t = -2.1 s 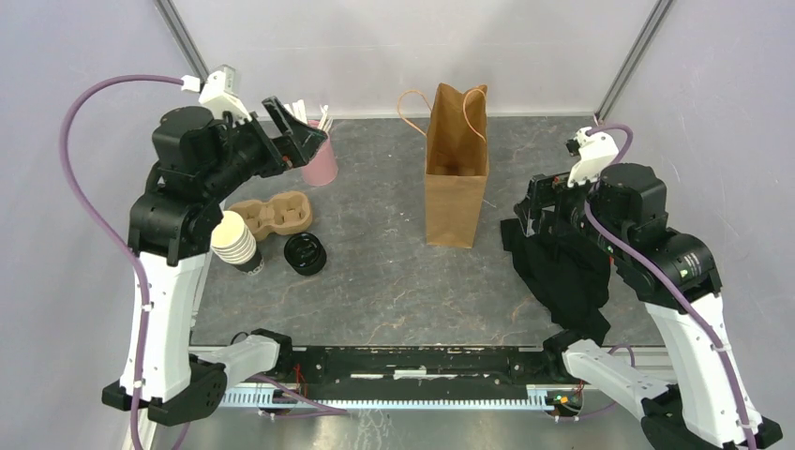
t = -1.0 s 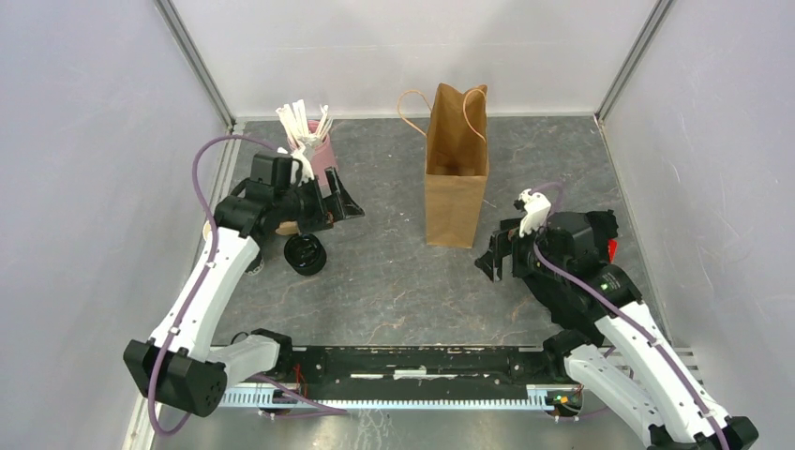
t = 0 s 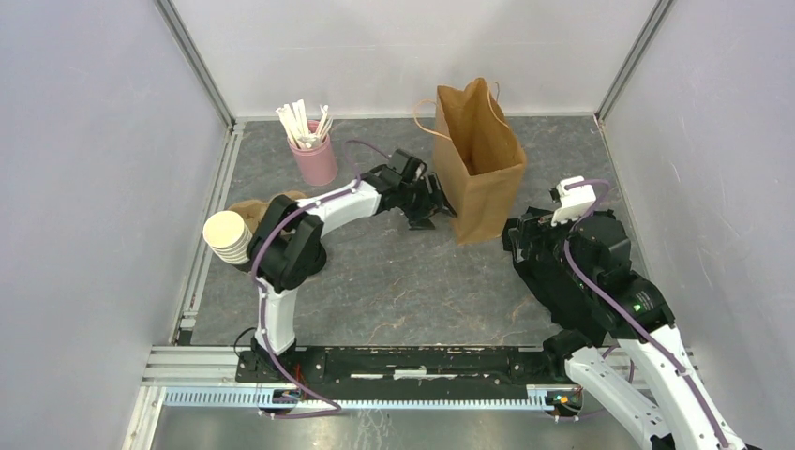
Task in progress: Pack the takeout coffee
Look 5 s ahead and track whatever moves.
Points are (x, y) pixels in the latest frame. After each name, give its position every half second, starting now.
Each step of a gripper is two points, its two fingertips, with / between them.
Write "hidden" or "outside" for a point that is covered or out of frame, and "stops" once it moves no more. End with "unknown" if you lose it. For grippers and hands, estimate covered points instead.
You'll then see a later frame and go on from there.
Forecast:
stack of paper cups: (236, 244) (236, 244) (236, 244) (237, 245) (237, 245) (237, 246) (237, 248) (235, 252) (237, 256) stops
robot's left gripper: (435, 226)/(454, 215) (431, 225)/(455, 212) (308, 194)/(341, 178) (219, 230)/(247, 213) (228, 222)/(242, 215) (235, 221)/(241, 218) (240, 222)/(240, 222) (236, 228)/(236, 228) (235, 233)/(238, 232) (231, 233)/(231, 233) (223, 232)/(223, 232)
robot's right gripper: (510, 230)/(549, 219) (508, 227)/(547, 216) (499, 231)/(536, 215) (490, 241)/(525, 219) (495, 239)/(531, 219) (494, 242)/(529, 221) (493, 243)/(528, 221) (491, 244)/(526, 222) stops

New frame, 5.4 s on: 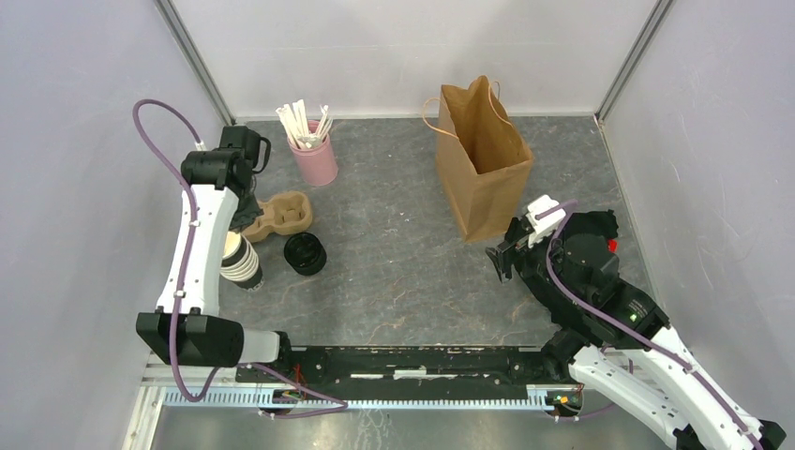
paper coffee cup: (231, 249) (227, 247) (218, 238) (306, 247) (385, 272) (422, 287) stops
robot's left gripper: (236, 230)/(236, 230) (228, 227)/(228, 227) (217, 219)/(217, 219) (301, 229)/(301, 229) (412, 274)/(412, 274) (437, 289)/(437, 289) (431, 292)/(432, 292) (419, 271)/(451, 285) (287, 236)/(324, 224) (301, 239)/(321, 231) (312, 239)/(324, 234)
robot's right gripper: (485, 248)/(519, 225) (483, 249)/(516, 226) (479, 249)/(511, 227) (482, 247)/(515, 225) (496, 245)/(533, 227) (510, 248)/(548, 233) stops

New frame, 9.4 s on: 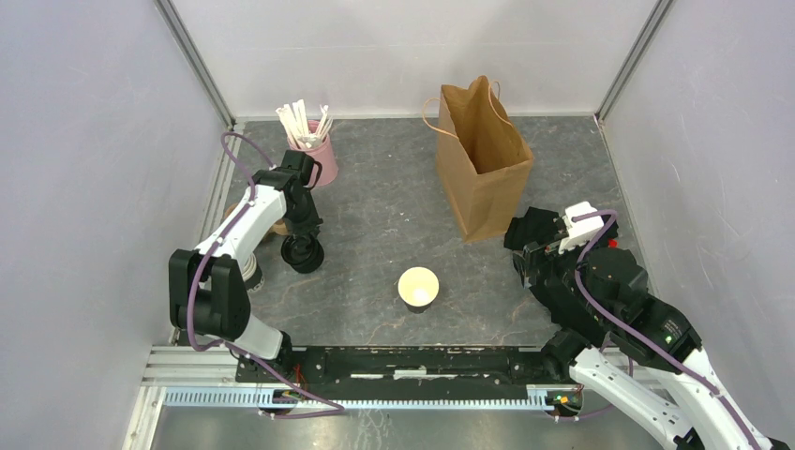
black cup lid: (302, 251) (302, 251) (299, 249) (301, 237) (335, 199) (362, 188) (389, 177) (406, 173) (411, 177) (410, 180) (409, 184)
robot's left gripper: (310, 238)/(313, 237) (310, 239)/(314, 237) (311, 238)/(312, 238) (308, 233)/(308, 233) (349, 172)/(349, 172) (380, 152)/(380, 152) (392, 161)/(392, 161) (402, 166)/(402, 166) (409, 172)/(409, 172) (404, 177)/(404, 177) (406, 178)/(406, 178)
robot's right gripper: (513, 251)/(551, 236) (513, 251)/(551, 236) (513, 251)/(551, 236) (511, 252)/(550, 235) (487, 237)/(521, 215) (419, 188)/(437, 177) (405, 171)/(413, 168) (403, 176)/(412, 174) (411, 180)/(417, 179) stops

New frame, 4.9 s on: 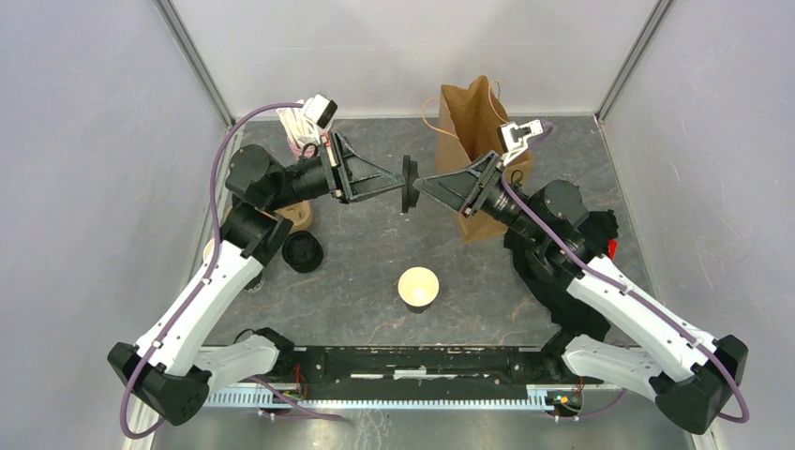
black cup lid: (409, 184) (410, 184) (413, 191) (418, 239) (420, 285) stops
robot's left gripper: (406, 178)/(406, 178) (409, 178)/(409, 178) (409, 183)/(409, 181) (376, 212)/(387, 203) (356, 251)/(377, 234) (350, 261)/(373, 246) (351, 262)/(375, 248) (352, 262)/(377, 249) (354, 264)/(380, 251) (377, 274)/(395, 263) (388, 288)/(395, 284)
robot's right gripper: (415, 180)/(417, 180) (413, 181)/(415, 181) (411, 183)/(415, 183) (429, 220)/(446, 206) (409, 314)/(426, 287) (411, 287)/(432, 265) (408, 292)/(429, 270) (406, 292)/(427, 270) (405, 295)/(431, 268) (431, 268)/(456, 252) (443, 286)/(455, 284)

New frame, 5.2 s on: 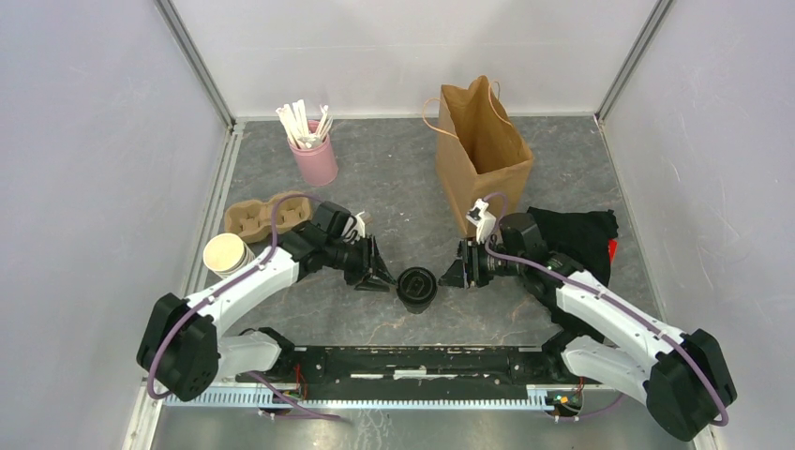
robot's left gripper: (390, 289)/(396, 285) (394, 290)/(399, 288) (394, 293)/(398, 291) (388, 292)/(397, 288) (385, 283)/(401, 277) (395, 275)/(413, 269) (393, 283)/(406, 279) (381, 278)/(398, 270) (383, 280)/(394, 276) stops
robot's right gripper: (438, 283)/(447, 280) (437, 286)/(444, 284) (436, 288)/(442, 286) (435, 285)/(444, 281) (438, 289)/(452, 281) (434, 292)/(445, 288) (433, 283)/(443, 280) (435, 285)/(448, 279) (431, 296)/(441, 295) stops

